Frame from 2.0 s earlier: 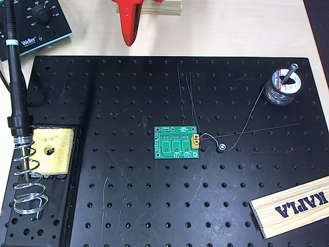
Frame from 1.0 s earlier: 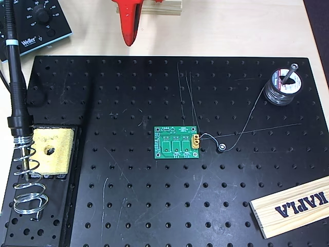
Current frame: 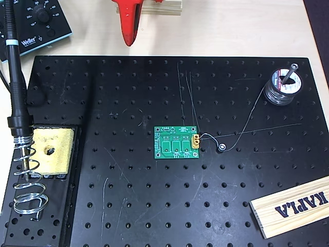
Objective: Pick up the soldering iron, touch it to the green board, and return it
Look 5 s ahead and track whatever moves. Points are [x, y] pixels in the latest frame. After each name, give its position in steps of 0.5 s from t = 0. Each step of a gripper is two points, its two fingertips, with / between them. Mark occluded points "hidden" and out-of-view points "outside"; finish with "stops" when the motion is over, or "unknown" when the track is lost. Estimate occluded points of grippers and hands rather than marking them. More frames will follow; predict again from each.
black soldering iron: [17, 85] [17, 85] [17, 85] [17, 85] [17, 85] [17, 85] [13, 85] [10, 77] [11, 32] [18, 1] [107, 11]
gripper: [131, 45]/[131, 45] [131, 45]/[131, 45] [127, 39]/[127, 39] [104, 39]/[104, 39] [61, 94]/[50, 100] [33, 95]/[16, 103] [14, 100]/[5, 104] [6, 102]/[3, 103] [11, 50]/[8, 51] [13, 11]/[10, 11] [104, 31]/[103, 31]

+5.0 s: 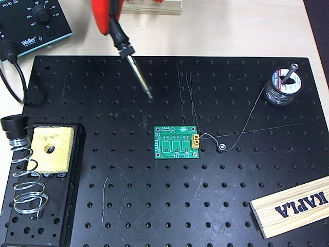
black soldering iron: [107, 11] [151, 38] [148, 60] [144, 68] [141, 76] [139, 80] [139, 80] [139, 80] [139, 81] [138, 81] [127, 67]
gripper: [104, 31]/[103, 31] [159, 61]/[158, 62] [157, 78]/[156, 79] [151, 88]/[150, 90] [150, 96]/[149, 97] [148, 97]/[147, 99] [148, 97]/[147, 99] [148, 97]/[147, 99] [148, 98]/[147, 99] [148, 98]/[147, 100] [131, 78]/[130, 78]

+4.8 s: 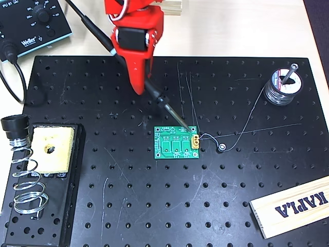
black soldering iron: [134, 72] [117, 61] [126, 83] [133, 100] [132, 98] [131, 96] [131, 95] [131, 95] [127, 94] [88, 71] [51, 49]
gripper: [142, 88]/[142, 90] [127, 82]/[126, 83] [139, 113]/[139, 114] [143, 116]/[142, 117] [138, 111]/[138, 112] [140, 109]/[139, 110] [140, 109]/[139, 110] [140, 109]/[139, 110] [139, 109]/[139, 110] [107, 98]/[106, 99] [22, 40]/[20, 40]

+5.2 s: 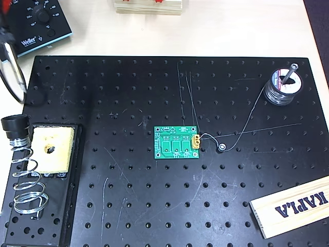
black soldering iron: hidden hidden hidden [2, 51] [27, 59] [28, 67] [26, 72] [44, 75] [29, 79] [25, 83] [30, 92]
gripper: outside outside outside [20, 78]/[18, 79] [58, 95]/[56, 96] [59, 101]/[56, 102] [56, 109]/[52, 111] [80, 113]/[69, 119] [68, 130]/[62, 133] [63, 126]/[58, 129] [59, 124]/[54, 127]

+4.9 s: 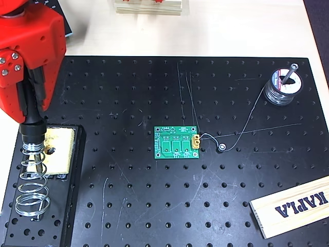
black soldering iron: [30, 92] [30, 93] [26, 85] [22, 85] [19, 85] stops
gripper: [58, 123]/[53, 126] [62, 123]/[53, 129] [94, 145]/[84, 154] [102, 150]/[99, 153] [108, 84]/[107, 84] [126, 45]/[126, 45] [128, 40]/[128, 40] [131, 44]/[131, 44] stops

